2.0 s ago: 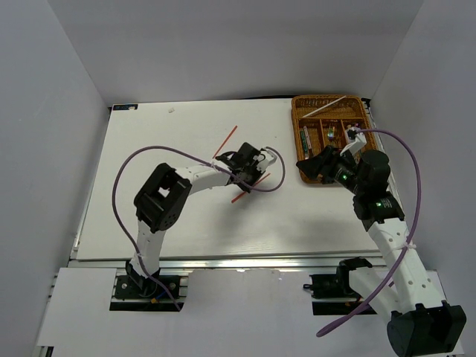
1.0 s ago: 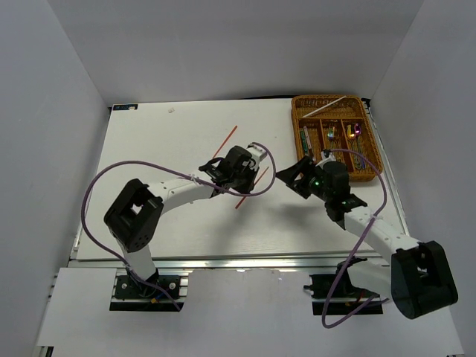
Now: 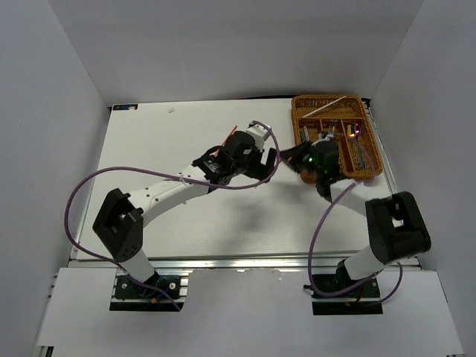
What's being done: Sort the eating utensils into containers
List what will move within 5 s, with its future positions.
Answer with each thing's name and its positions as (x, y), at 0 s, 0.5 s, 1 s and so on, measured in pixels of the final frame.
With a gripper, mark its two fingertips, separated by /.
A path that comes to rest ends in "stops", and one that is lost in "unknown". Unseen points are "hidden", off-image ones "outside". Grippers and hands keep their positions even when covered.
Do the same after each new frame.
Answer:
orange chopstick: (225, 142) (225, 142) (225, 142) (225, 142) (225, 142) (225, 142) (225, 142) (225, 142) (225, 142) (222, 151) (223, 174)
robot's left gripper: (251, 159)/(272, 169) (199, 159)/(226, 166) (202, 171)/(227, 179) (203, 171)/(228, 179) (204, 172)/(229, 180) (202, 171)/(227, 179) (194, 136)/(218, 138) (211, 147)/(228, 151) (222, 135)/(234, 139) (229, 136)/(229, 136) (230, 172)/(230, 172)
robot's right gripper: (277, 152)/(277, 152) (329, 89)/(329, 89) (334, 88)/(334, 88) (334, 99)/(334, 99) (337, 93)/(339, 104) (343, 89)/(349, 107) (332, 94)/(349, 107) (313, 154)/(331, 159) (308, 161)/(325, 164) (301, 159)/(318, 161) (285, 168)/(298, 176)

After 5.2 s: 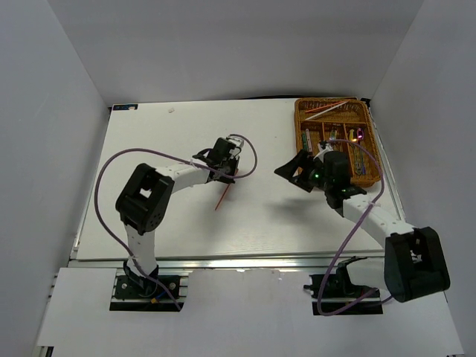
orange chopstick: (227, 189) (238, 189) (243, 192) (244, 189) (240, 186) (240, 186) (239, 185) (257, 165) (323, 96) (323, 96) (330, 103)
robot's left gripper: (231, 178)/(231, 178) (244, 177)/(244, 177) (252, 177)/(252, 177) (249, 164)/(251, 164) (142, 158)/(167, 146) (146, 187)/(171, 182) (147, 184)/(173, 180) (147, 184)/(173, 180) (151, 186)/(176, 182) stops
robot's right gripper: (276, 170)/(289, 178) (253, 174)/(265, 183) (249, 170)/(258, 177) (256, 163)/(256, 163) (238, 158)/(252, 155) (224, 186)/(230, 176) (227, 184)/(227, 184) (252, 126)/(252, 126) (334, 93)/(334, 93) (337, 93)/(337, 93) (342, 99)/(342, 99)

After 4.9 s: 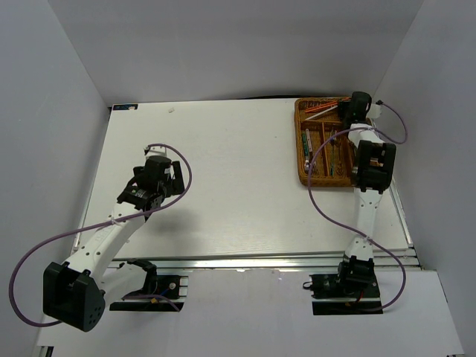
orange chopstick: (328, 106) (328, 106) (328, 106) (326, 110) (326, 113) (326, 115) stops
orange chopstick: (329, 103) (330, 104) (331, 104) (329, 104) (327, 100) (328, 108) (326, 116) stops
white chopstick: (326, 111) (326, 111) (322, 111) (324, 114) (324, 114) (325, 118) stops
robot's left gripper: (152, 187)/(177, 184) (152, 187)/(177, 183) (152, 187)/(177, 183) (152, 187)/(177, 183) (152, 187)/(177, 183) (152, 187)/(177, 183) (151, 187)/(177, 183) (141, 185)/(166, 179) (111, 184)/(136, 170) stops
robot's right gripper: (340, 101)/(340, 101) (346, 102)/(346, 102) (344, 105)/(344, 105) (342, 94)/(342, 94) (340, 98)/(340, 98) (341, 106)/(341, 106) (342, 104)/(343, 113) (350, 76)/(356, 95) (307, 144)/(331, 146) (319, 175)/(345, 173) (318, 177)/(344, 175)

